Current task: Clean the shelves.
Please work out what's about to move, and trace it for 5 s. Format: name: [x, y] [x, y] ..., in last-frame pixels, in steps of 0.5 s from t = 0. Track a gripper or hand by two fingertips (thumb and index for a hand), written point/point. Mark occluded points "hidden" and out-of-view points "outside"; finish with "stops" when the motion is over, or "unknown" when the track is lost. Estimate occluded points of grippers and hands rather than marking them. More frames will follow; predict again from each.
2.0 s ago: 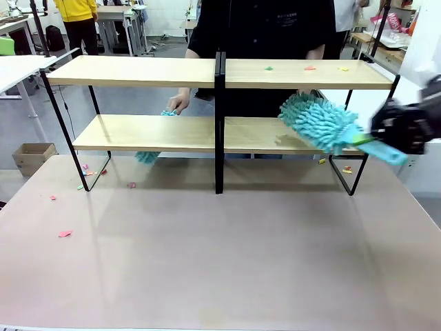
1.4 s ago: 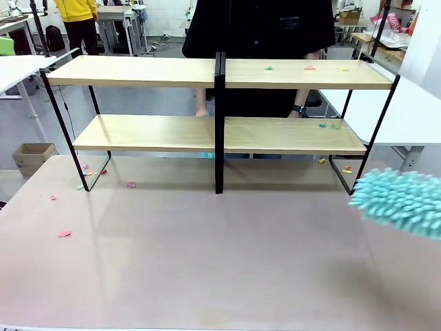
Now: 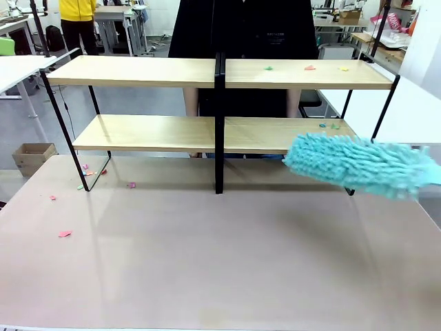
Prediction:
turquoise microfiber duster: [376, 168] [351, 141] [346, 131] [370, 129] [360, 120] [364, 151] [394, 193] [415, 207] [418, 212] [418, 212] [409, 214]
turquoise microfiber duster: hidden [201, 146] [208, 141] [189, 125] [182, 36] [220, 29] [249, 42] [280, 48] [326, 48] [351, 48] [349, 41]
orange paper scrap: [310, 68] [310, 68] [310, 68] [310, 68] [310, 68] [310, 68] [310, 68] [310, 68] [337, 68] hidden [336, 183]
blue paper scrap: [322, 126] hidden hidden hidden [360, 168] [360, 168] hidden [360, 168] stops
hand on the left: [198, 153]/[194, 157] [200, 138]/[195, 142] [208, 123]/[203, 126] [201, 97]/[193, 99] [205, 28]/[204, 42] [236, 14]/[234, 28] [256, 18]/[250, 29] [275, 21]/[271, 32] [305, 29]/[301, 38] [323, 30]/[320, 39] [319, 28]/[317, 37]
robot's right gripper: outside [375, 154]/[372, 151] [359, 148]/[355, 146] [386, 143]/[381, 141] [374, 132]/[369, 130] [387, 158]/[384, 155] outside outside outside outside outside

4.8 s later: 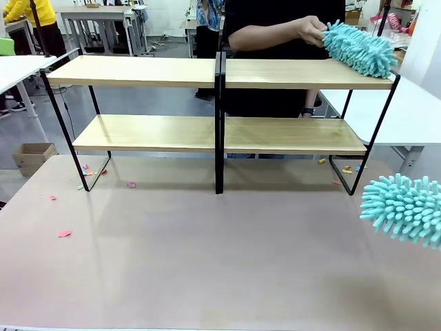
turquoise microfiber duster: [418, 212] [395, 216] [373, 221] [348, 231] [332, 242] [323, 257] [321, 261] stops
turquoise microfiber duster: [354, 48] [340, 31] [318, 40] [255, 134] [214, 145] hidden hidden hidden hidden hidden hidden
hand on the left: [327, 28]/[324, 38] [308, 28]/[306, 37] [285, 43]/[283, 51] [244, 115]/[239, 121] [211, 132]/[205, 137] [203, 149]/[199, 154] [201, 155]/[196, 157] [216, 130]/[212, 135] [230, 132]/[226, 137] stops
hand on the right: [302, 123]/[305, 130] [302, 123]/[305, 130] [302, 123]/[305, 130] [300, 124]/[304, 131] outside [289, 154]/[294, 158] [290, 154]/[294, 158] [305, 153]/[300, 158] [311, 153]/[306, 158] [308, 153]/[302, 158] [307, 153]/[301, 158]
robot's left gripper: [7, 45]/outside [55, 70]/[52, 70] [107, 131]/[104, 153] [109, 185]/[109, 213] stops
robot's right gripper: outside outside outside [425, 234]/[426, 231] [380, 242]/[373, 233] [415, 224]/[404, 212] [430, 190]/[427, 160] outside outside stops

